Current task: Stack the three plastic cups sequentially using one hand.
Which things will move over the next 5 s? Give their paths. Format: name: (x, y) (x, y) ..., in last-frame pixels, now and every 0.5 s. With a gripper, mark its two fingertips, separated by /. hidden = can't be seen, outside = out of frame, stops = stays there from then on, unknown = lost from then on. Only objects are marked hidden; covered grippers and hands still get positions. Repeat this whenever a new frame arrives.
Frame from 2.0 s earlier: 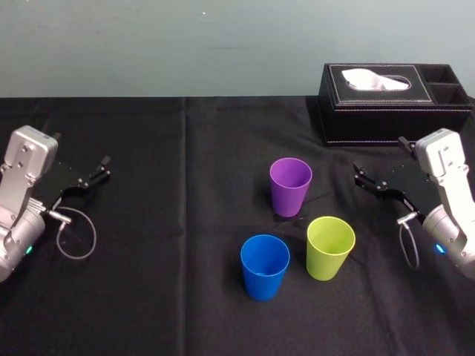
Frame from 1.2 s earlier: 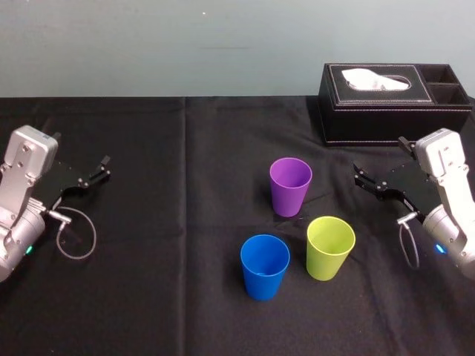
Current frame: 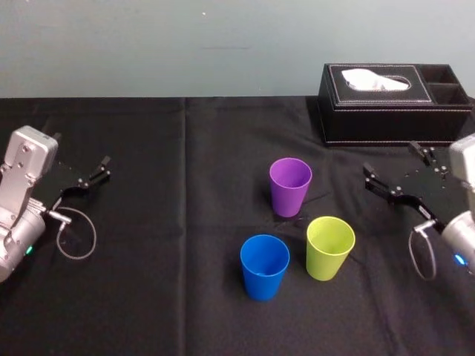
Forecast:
lime green plastic cup: (329, 247) (329, 247) (329, 247) (329, 247) (329, 247) (328, 247) (328, 246) (331, 242) (336, 232) (346, 202) (342, 163)
robot's right gripper: (366, 166)/(408, 146) (382, 197)/(426, 174) (372, 247)/(412, 218) (344, 274)/(379, 242) (318, 269)/(352, 237) (305, 253)/(338, 221) (305, 252)/(336, 222) (308, 249)/(333, 224) (309, 248)/(334, 224) (326, 203)/(355, 180) (323, 153)/(353, 131)

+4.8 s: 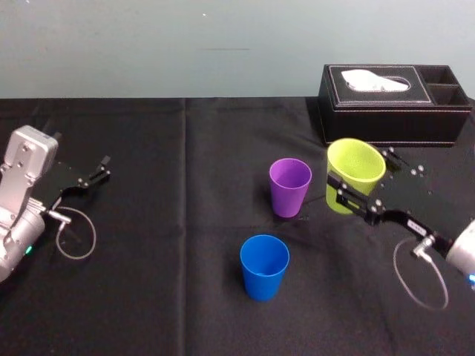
lime green plastic cup: (354, 174) (328, 149) (306, 142) (299, 145) (298, 148) (296, 153) (295, 159) (293, 169) (290, 181) stops
robot's right gripper: (330, 171)/(360, 147) (305, 149)/(333, 125) (283, 141)/(310, 120) (278, 145)/(304, 124) (279, 146)/(303, 126) (276, 151)/(301, 131) (277, 160)/(300, 141) (275, 162)/(301, 141) (273, 164)/(305, 138) (281, 159)/(314, 133) (300, 210)/(328, 174)

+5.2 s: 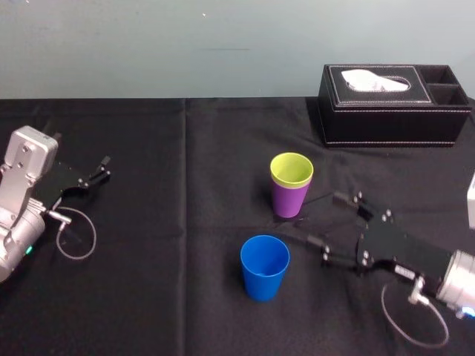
blue plastic cup: (264, 266) (264, 266) (264, 266) (264, 266) (262, 264) (261, 265) (261, 264) (261, 263) (276, 238) (300, 192) (307, 161)
robot's right gripper: (306, 239)/(331, 200) (297, 289)/(317, 247) (281, 294)/(300, 252) (263, 291)/(281, 250) (246, 278)/(265, 238) (246, 276)/(262, 240) (248, 272)/(261, 243) (248, 272)/(261, 243) (259, 249)/(277, 220) (286, 195)/(307, 170) (287, 157)/(309, 135)

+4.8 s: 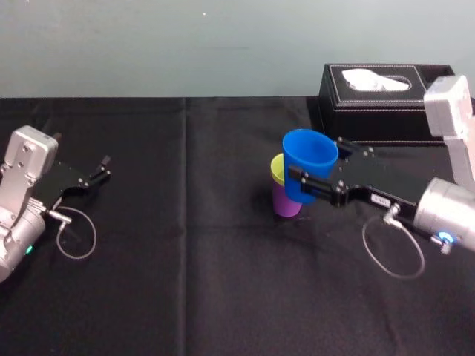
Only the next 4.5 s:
blue plastic cup: (308, 164) (304, 156) (301, 148) (297, 150) (296, 157) (293, 168) (291, 176) stops
robot's right gripper: (289, 167)/(311, 145) (283, 148)/(305, 128) (282, 145)/(304, 126) (281, 154)/(301, 135) (280, 156)/(301, 135) (278, 159)/(306, 132) (283, 152)/(313, 125) (352, 138)/(392, 116) (377, 165)/(417, 148) unknown

